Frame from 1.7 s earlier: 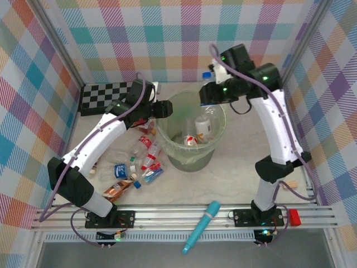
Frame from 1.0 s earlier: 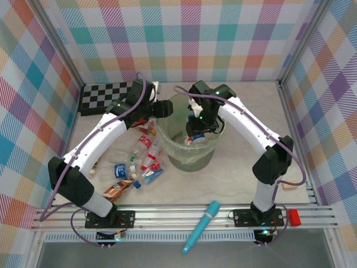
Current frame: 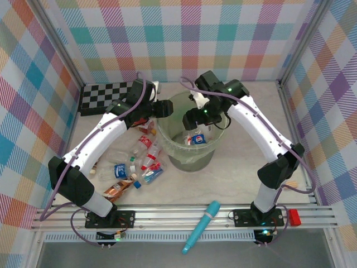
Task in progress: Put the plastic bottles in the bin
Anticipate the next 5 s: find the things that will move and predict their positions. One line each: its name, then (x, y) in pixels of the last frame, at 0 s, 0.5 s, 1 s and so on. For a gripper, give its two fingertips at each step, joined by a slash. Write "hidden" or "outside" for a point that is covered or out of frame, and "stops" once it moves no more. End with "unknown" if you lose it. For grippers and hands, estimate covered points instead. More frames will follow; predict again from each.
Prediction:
translucent green bin with liner: (191, 131) (190, 131) (191, 131) (193, 131) (206, 132) (219, 133) (220, 133) (220, 133) (218, 133) stops
Pepsi bottle with blue cap: (197, 138) (199, 139) (199, 139) (200, 138) (212, 140) (224, 141) (224, 141) (224, 141) (222, 141) stops
white-label bottle: (204, 129) hidden hidden (206, 128) (219, 130) (231, 132) (231, 132) (231, 132) (229, 132) stops
robot's left gripper: (160, 109)/(171, 109) (160, 109)/(171, 109) (159, 110)/(171, 109) (160, 110)/(171, 109) (169, 109)/(180, 108) (190, 109)/(201, 109) (181, 108)/(200, 111) (158, 84)/(175, 83) (163, 106)/(176, 107) (170, 111)/(184, 114) (171, 113)/(181, 116)
robot's right gripper: (188, 127)/(203, 123) (185, 141)/(193, 139) (188, 143)/(196, 141) (179, 108)/(190, 107) (224, 99)/(238, 104) (238, 114)/(254, 122) (239, 115)/(252, 121) (242, 117)/(251, 121) (242, 119)/(249, 122) stops

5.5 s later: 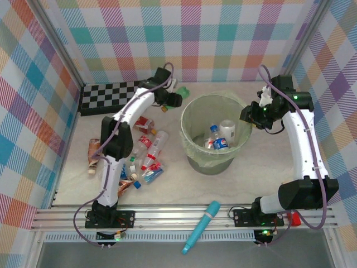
green bottle with yellow cap: (176, 99) (166, 69) (186, 96) (198, 107) (205, 109) (205, 114) (201, 139) (200, 143) stops
robot's left gripper: (168, 102)/(178, 103) (157, 75)/(169, 76) (183, 104)/(194, 108) (188, 111)/(199, 114) (194, 117)/(205, 119) (196, 116)/(210, 118) (196, 115)/(211, 117) (160, 100)/(177, 100) (121, 127)/(140, 119) (132, 128)/(146, 116) (135, 125)/(145, 116)
robot's right gripper: (241, 119)/(247, 123) (240, 120)/(246, 123) (240, 120)/(246, 124) (240, 122)/(247, 125) (240, 122)/(246, 125) (239, 116)/(251, 122) (232, 107)/(243, 111) (223, 110)/(233, 113) (232, 110)/(243, 113) (235, 115)/(246, 117) (235, 116)/(247, 118)

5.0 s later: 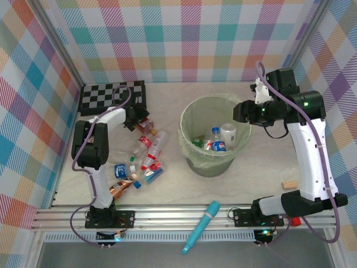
gold and red labelled bottle: (139, 121) (151, 113) (164, 104) (174, 97) (176, 97) (195, 100) (213, 103) (209, 116) (204, 128) (201, 136) (201, 136)
robot's left gripper: (135, 125)/(145, 116) (133, 108)/(143, 102) (157, 95)/(164, 96) (174, 100)/(180, 101) (175, 99)/(182, 101) (171, 95)/(182, 99) (167, 104)/(181, 106) (172, 120)/(188, 120) (175, 120)/(191, 120) stops
robot's right gripper: (235, 116)/(247, 118) (225, 102)/(235, 105) (192, 82)/(207, 88) (173, 81)/(187, 87) (174, 83)/(181, 87) (179, 73)/(186, 78) (214, 89)/(224, 93) (205, 117)/(214, 121) (200, 123)/(214, 130) (202, 124)/(212, 127) (196, 138)/(203, 140)

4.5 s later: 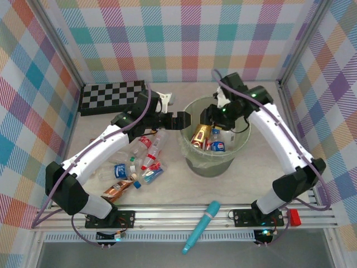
red-label bottle with orange cap: (143, 143) (143, 143) (143, 143) (143, 143) (143, 143) (142, 141) (141, 138) (142, 115) (165, 94) (187, 92) (201, 101)
robot's left gripper: (176, 120)/(191, 120) (177, 121)/(193, 121) (175, 112)/(191, 112) (137, 116)/(157, 115) (133, 138)/(150, 139) (133, 142)/(149, 143) (135, 139)/(147, 140) (136, 125)/(147, 125) (158, 91)/(169, 91) (192, 98)/(200, 97) (203, 104)/(210, 104)
robot's right gripper: (202, 124)/(213, 127) (196, 138)/(203, 140) (193, 129)/(203, 131) (203, 114)/(215, 117) (208, 103)/(220, 106) (209, 106)/(221, 109) (210, 107)/(222, 110) (208, 105)/(219, 109) (207, 101)/(218, 106) (208, 94)/(219, 101) (197, 84)/(205, 92)

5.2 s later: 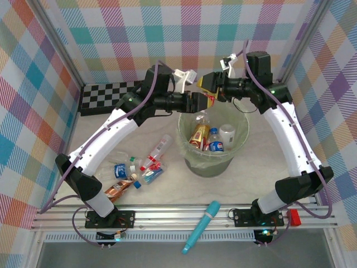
red-label bottle with orange cap: (206, 104) (208, 103) (216, 116) (224, 131) (226, 132) (223, 128) (219, 125) stops
slim clear bottle with red cap: (157, 151) (157, 151) (157, 151) (157, 151) (157, 151) (157, 151) (157, 151) (157, 151) (156, 147) (156, 131) (158, 104)
robot's left gripper: (204, 104)/(211, 104) (201, 102)/(212, 103) (171, 97)/(184, 95) (147, 124)/(163, 123) (151, 137)/(165, 136) (151, 137)/(165, 137) (150, 144)/(164, 144) (148, 149)/(163, 151) (152, 151)/(161, 153) (153, 132)/(163, 134) (150, 102)/(160, 102)
robot's right gripper: (198, 85)/(203, 90) (201, 84)/(207, 89) (212, 96)/(220, 100) (216, 118)/(227, 121) (220, 121)/(233, 124) (220, 120)/(234, 122) (217, 127)/(227, 128) (209, 111)/(221, 113) (207, 108)/(218, 110) (204, 102)/(215, 105) (177, 87)/(189, 91)

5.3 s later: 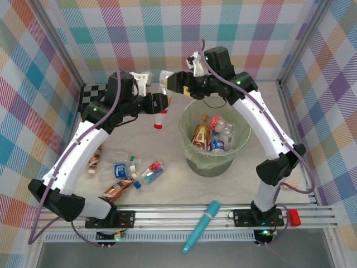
slim clear bottle with red cap: (163, 99) (171, 101) (183, 87) (203, 103) (225, 126) (224, 132) (219, 131) stops
brown coffee bottle with cream cap: (94, 156) (94, 156) (94, 156) (94, 156) (94, 156) (94, 156) (94, 156) (95, 156) (97, 157) (98, 157) (102, 155)
robot's left gripper: (160, 101)/(168, 101) (167, 102)/(175, 102) (151, 104)/(168, 103) (125, 126)/(145, 122) (110, 130)/(132, 127) (103, 133)/(125, 129) (91, 143)/(112, 136) (77, 150)/(95, 137) (77, 153)/(93, 140) (88, 156)/(104, 144) (96, 156)/(107, 147)
robot's right gripper: (167, 86)/(180, 91) (166, 83)/(174, 87) (176, 69)/(183, 72) (217, 76)/(224, 78) (224, 109)/(232, 110) (219, 117)/(235, 119) (218, 118)/(229, 119) (212, 108)/(223, 110) (216, 107)/(229, 109) (213, 106)/(225, 108) (212, 104)/(224, 107)

